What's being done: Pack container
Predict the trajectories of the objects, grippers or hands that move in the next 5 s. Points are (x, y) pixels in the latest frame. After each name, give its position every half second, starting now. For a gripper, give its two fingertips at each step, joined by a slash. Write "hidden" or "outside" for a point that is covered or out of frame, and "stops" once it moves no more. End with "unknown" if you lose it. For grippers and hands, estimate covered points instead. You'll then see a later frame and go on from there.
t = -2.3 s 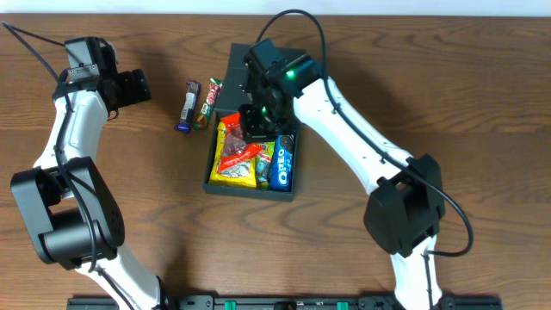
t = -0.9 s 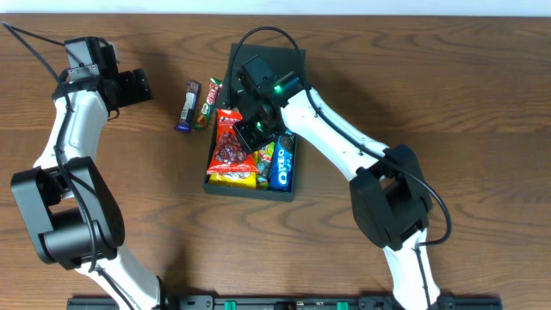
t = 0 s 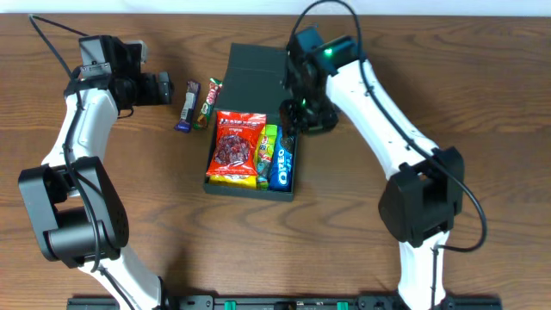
dark green box with hinged lid: (256, 122) (261, 122) (266, 122) (270, 121) (278, 121) (282, 121) stops
red candy bag: (236, 144) (242, 144) (248, 145) (253, 146) (261, 144) (265, 144) stops
yellow candy bag: (234, 158) (241, 158) (248, 158) (253, 158) (260, 157) stops
light green snack packet: (265, 157) (271, 155) (276, 154) (281, 152) (289, 152) (294, 152) stops
blue Oreo pack: (282, 160) (288, 158) (293, 156) (298, 155) (306, 155) stops
purple chocolate bar: (188, 107) (188, 107) (188, 107) (188, 107) (188, 107) (188, 107) (186, 100) (184, 90) (201, 79) (255, 103) (297, 134)
left gripper: (171, 102)/(170, 77) (172, 102)/(170, 77) (172, 102)/(170, 77) (172, 102)/(170, 77) (172, 102)/(170, 77) (182, 106)/(182, 81) (188, 103)/(186, 84) (188, 94)/(181, 85) (207, 86)/(196, 84) (262, 103)/(252, 100) (305, 127)/(296, 122)
right gripper: (287, 133)/(294, 134) (293, 132)/(301, 133) (298, 132)/(308, 132) (304, 132)/(314, 132) (312, 131)/(322, 131) (332, 94)/(339, 95) (358, 67)/(363, 70) (385, 63)/(389, 66) (420, 56)/(424, 59) (445, 50)/(449, 53) (458, 46)/(461, 50)

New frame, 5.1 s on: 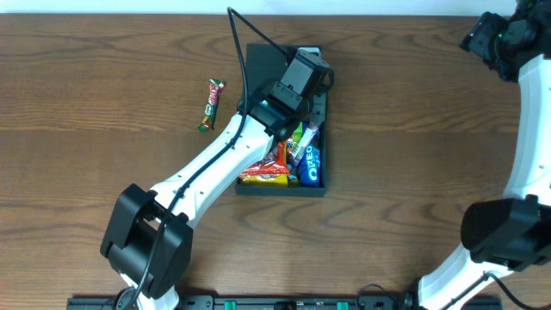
green and red chocolate bar: (211, 105) (211, 105) (211, 105) (211, 105) (249, 97) (304, 131) (298, 148) (294, 157) stops
left gripper: (313, 132)/(305, 127) (246, 107)/(232, 103) (218, 102)/(203, 99) (216, 110)/(204, 107) (255, 105)/(243, 100) (310, 136)/(298, 130) (309, 142)/(296, 136) (309, 147)/(296, 141) (310, 152)/(299, 147) (312, 149)/(301, 143) (310, 138)/(299, 133)

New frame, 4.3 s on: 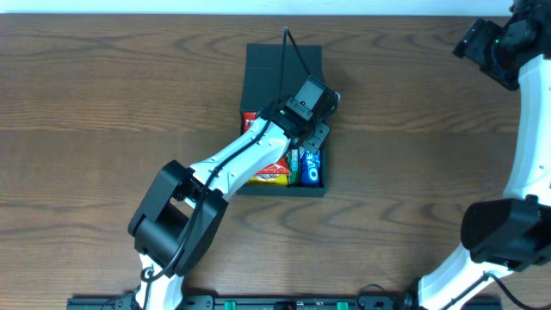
dark green box with hinged lid: (282, 121) (282, 121) (282, 121) (282, 121) (282, 121) (282, 121) (282, 120) (282, 115) (282, 106) (282, 106) (282, 118)
left gripper: (313, 152)/(301, 146) (311, 142)/(299, 137) (308, 131)/(297, 127) (305, 124)/(294, 121) (296, 114)/(285, 111) (236, 84)/(230, 84) (229, 92)/(226, 95) (238, 85)/(236, 88) (238, 64)/(236, 68) (231, 39)/(230, 45) (228, 46)/(227, 50)
right gripper: (454, 53)/(457, 56) (454, 52)/(457, 55) (454, 51)/(457, 54) (457, 52)/(460, 56) (455, 55)/(458, 59) (370, 83)/(373, 87) (327, 104)/(329, 107) (325, 92)/(327, 97) (327, 72)/(328, 77) (342, 42)/(343, 47) (356, 46)/(357, 50)

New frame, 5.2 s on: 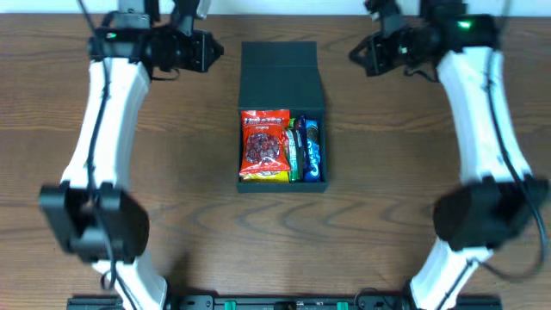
dark green box with hinged lid: (282, 118) (282, 118) (282, 118) (282, 110) (282, 102) (282, 125) (282, 135) (282, 146) stops
left gripper: (224, 49)/(223, 53) (233, 84)/(232, 87) (238, 94)/(236, 99) (240, 76)/(239, 85) (235, 48)/(235, 63) (248, 73)/(237, 88) (236, 135)/(227, 147) (224, 198)/(217, 207) (230, 242)/(227, 247) (236, 250)/(234, 254) (189, 206)/(187, 212)
right gripper: (350, 55)/(351, 59) (332, 91)/(333, 95) (324, 98)/(326, 105) (325, 86)/(326, 99) (334, 60)/(334, 73) (341, 87)/(341, 102) (344, 139)/(346, 149) (347, 190)/(350, 196) (344, 261)/(346, 266) (341, 274)/(342, 279) (340, 273)/(342, 278)

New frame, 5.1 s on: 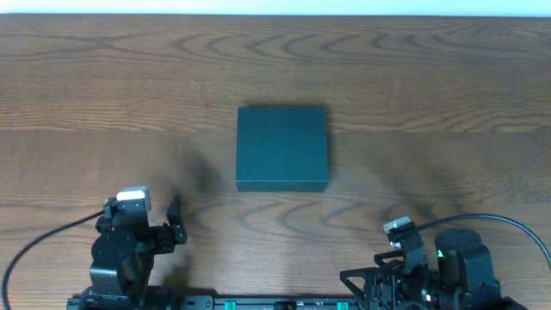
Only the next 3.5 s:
left gripper: (177, 195)/(176, 201) (162, 195)/(162, 200) stops
right gripper: (340, 273)/(342, 278) (340, 273)/(342, 278) (341, 272)/(343, 277) (344, 268)/(345, 273) (347, 252)/(348, 257) (350, 228)/(352, 233) stops

